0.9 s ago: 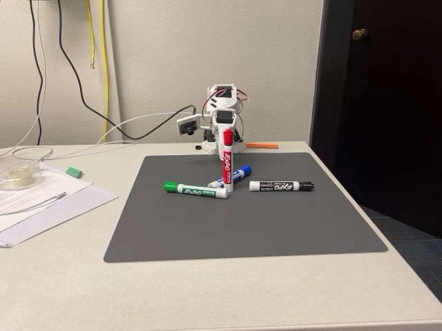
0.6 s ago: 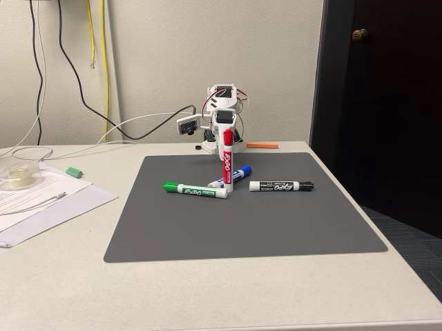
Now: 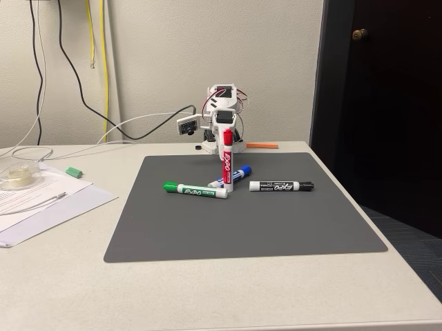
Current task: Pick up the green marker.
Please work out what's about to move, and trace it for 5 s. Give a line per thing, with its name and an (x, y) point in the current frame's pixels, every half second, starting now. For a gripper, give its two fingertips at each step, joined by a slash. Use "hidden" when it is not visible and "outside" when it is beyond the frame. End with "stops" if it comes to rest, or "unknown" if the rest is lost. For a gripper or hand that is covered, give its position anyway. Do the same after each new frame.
white robot gripper: (223, 161)/(223, 159) (223, 161)/(223, 159) (223, 161)/(223, 159) (222, 159)/(222, 157) (221, 157)/(221, 156) (220, 154)/(220, 155) (208, 162)/(209, 161) (196, 169)/(198, 167) (195, 185)/(198, 181) (197, 197)/(199, 187) (198, 196)/(200, 189)

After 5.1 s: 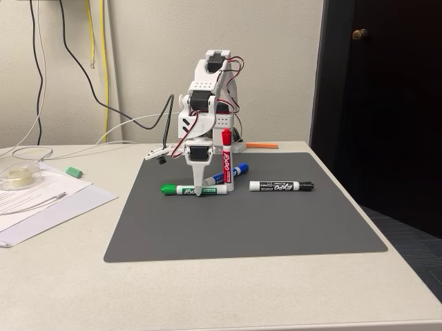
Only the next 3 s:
green marker: (194, 190) (196, 180) (197, 170) (199, 126) (210, 99) (217, 80) (217, 79)
white robot gripper: (198, 196)/(200, 189) (200, 186)/(201, 180) (201, 176)/(203, 171) (202, 129)/(204, 128) (214, 99)/(214, 103) (222, 76)/(222, 85) (222, 75)/(222, 85)

